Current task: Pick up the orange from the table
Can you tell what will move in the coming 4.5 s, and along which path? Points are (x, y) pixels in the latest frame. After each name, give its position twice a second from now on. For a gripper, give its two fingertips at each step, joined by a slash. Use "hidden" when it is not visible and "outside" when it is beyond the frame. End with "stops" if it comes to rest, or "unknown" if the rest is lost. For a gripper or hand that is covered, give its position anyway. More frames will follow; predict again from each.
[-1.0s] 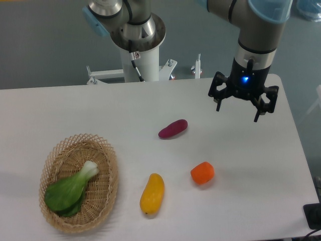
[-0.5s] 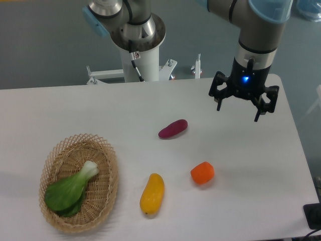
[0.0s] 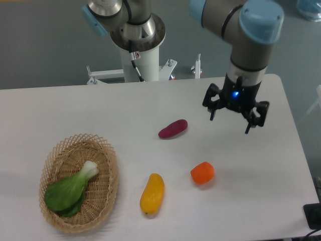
orange fruit: (203, 173) (203, 173) (203, 173) (203, 173) (201, 174) (200, 174) (204, 175) (214, 160) (230, 123) (237, 110)
gripper: (248, 129)/(215, 117) (229, 153)/(201, 141) (220, 165)/(199, 147) (213, 178)/(192, 161) (212, 179)/(192, 162) (209, 177)/(197, 167) (213, 180)/(201, 171) (225, 165)/(209, 156) (239, 131)/(221, 122) (249, 113)/(232, 104)

